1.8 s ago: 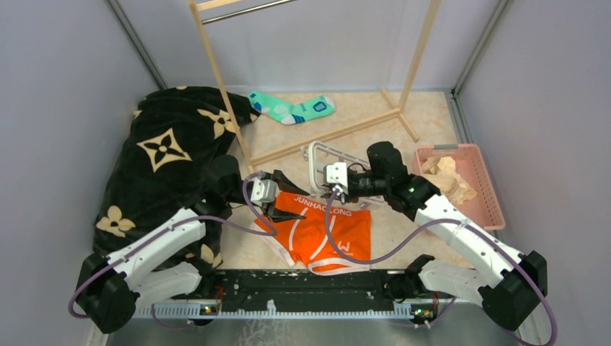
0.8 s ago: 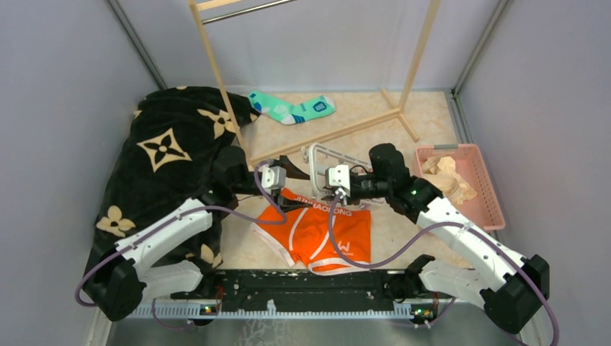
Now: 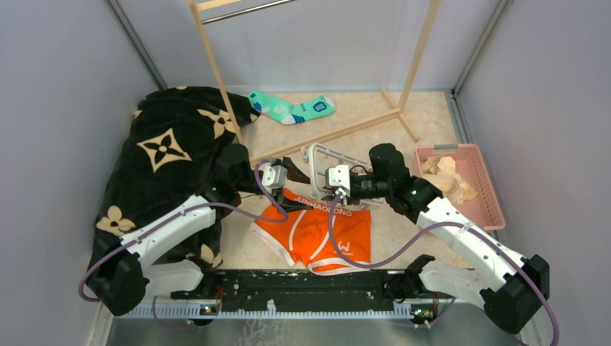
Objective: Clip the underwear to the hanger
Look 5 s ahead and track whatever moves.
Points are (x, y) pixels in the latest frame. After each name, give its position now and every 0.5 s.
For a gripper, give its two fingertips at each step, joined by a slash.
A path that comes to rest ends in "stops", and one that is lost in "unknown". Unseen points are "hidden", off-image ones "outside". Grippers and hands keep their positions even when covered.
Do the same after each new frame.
white clip hanger: (353, 178) (353, 178) (353, 178) (353, 178) (354, 177) (354, 176) (355, 174) (358, 170) (360, 166) (359, 161) (356, 160)
robot's left gripper: (318, 186)/(314, 208) (319, 186)/(315, 208) (320, 187)/(316, 208) (319, 191)/(316, 205) (318, 193)/(317, 201) (318, 187)/(319, 193) (315, 185)/(316, 189) (313, 180)/(315, 183) (313, 176)/(315, 178) (310, 163)/(312, 165) (303, 157)/(305, 158)
robot's right gripper: (321, 196)/(321, 190) (321, 196)/(321, 190) (321, 196)/(321, 190) (321, 196)/(321, 190) (321, 196)/(321, 190) (321, 193)/(321, 187) (319, 189)/(319, 183) (320, 184)/(320, 179) (314, 179)/(314, 165) (316, 183)/(327, 172) (300, 196)/(312, 189)

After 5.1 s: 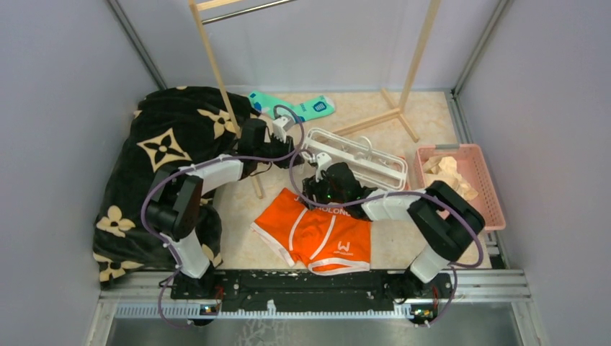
robot's right gripper: (299, 199)/(311, 191) (297, 197)/(306, 189) (301, 203)/(302, 202) (303, 194)/(303, 193) (288, 236)/(289, 233) (294, 207)/(305, 190) (294, 203)/(308, 193) (286, 205)/(297, 203) (279, 205)/(288, 204) (280, 212)/(291, 210) (279, 210)/(282, 209)

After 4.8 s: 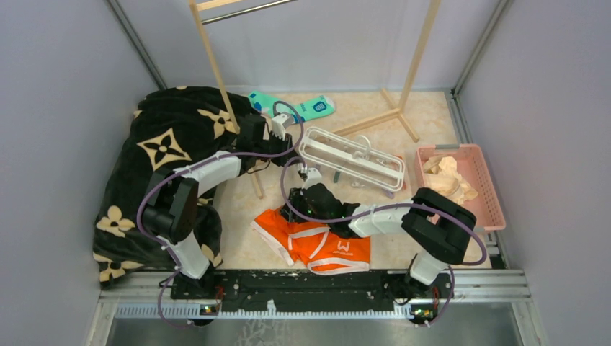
robot's right gripper: (279, 211)/(286, 209) (272, 214)/(272, 213) (257, 256)/(260, 245) (271, 232)/(279, 206) (284, 248)/(284, 220) (276, 244)/(277, 217) (277, 242)/(277, 222) (278, 231)/(280, 221) (280, 226)/(280, 226) (286, 209)/(286, 208) (309, 198)/(309, 197)

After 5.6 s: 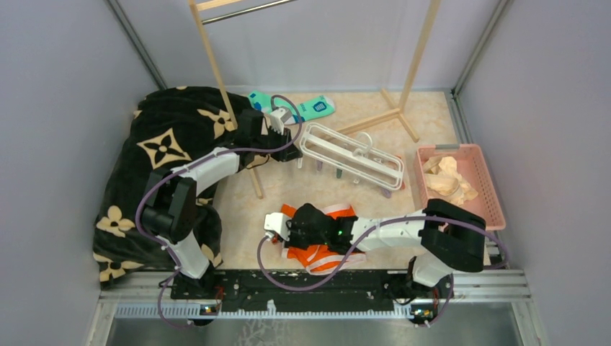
robot's left gripper: (299, 153)/(302, 154) (298, 153)/(301, 154) (297, 153)/(299, 154) (298, 156)/(300, 157) (299, 155)/(301, 157) (299, 155)/(302, 156) (300, 156)/(302, 157) (302, 156)/(304, 158) (304, 169)/(306, 170) (302, 172)/(303, 175) (299, 176)/(300, 179)
robot's right gripper: (283, 238)/(283, 236) (279, 245)/(282, 225) (295, 243)/(297, 220) (296, 248)/(296, 224) (294, 250)/(291, 227) (296, 244)/(294, 228) (294, 237)/(294, 235) (289, 223)/(289, 223) (299, 219)/(299, 219) (306, 216)/(307, 215) (313, 216)/(314, 215)

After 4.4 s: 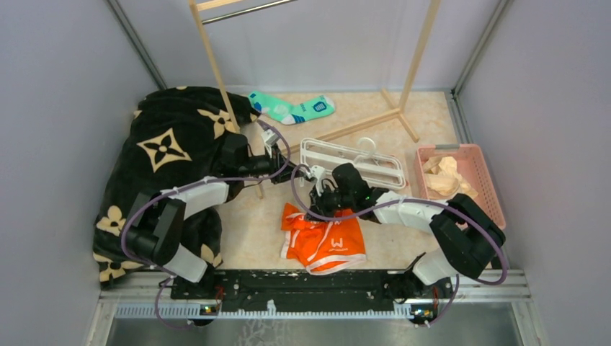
robot's left gripper: (302, 171)/(303, 173) (299, 176)/(300, 179) (297, 180)/(298, 182) stops
robot's right gripper: (305, 217)/(306, 216) (313, 216)/(314, 215) (303, 230)/(304, 227) (306, 243)/(310, 224) (301, 242)/(300, 227) (304, 249)/(300, 235) (301, 244)/(298, 231) (301, 243)/(298, 232) (295, 238)/(293, 231) (294, 236)/(294, 235) (295, 219)/(295, 219)

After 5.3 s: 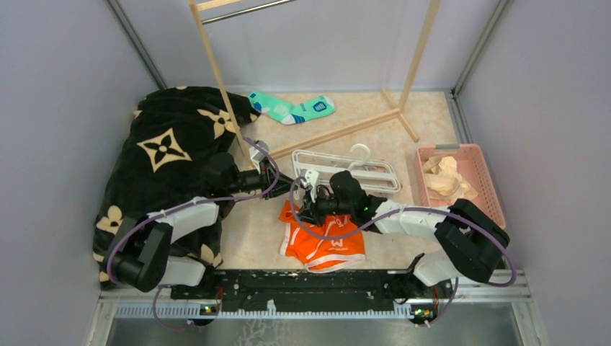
white clip hanger: (346, 172) (345, 173) (344, 172) (342, 172) (339, 169) (334, 163) stops
robot's right gripper: (295, 217)/(295, 216) (299, 213)/(299, 212) (300, 209)/(300, 209) (298, 208)/(298, 208) (299, 208)/(300, 208) (299, 202)/(299, 202) (300, 202)/(300, 202) (299, 203)/(299, 203) (296, 203)/(296, 203) (293, 206)/(293, 206) (292, 209)/(293, 208)

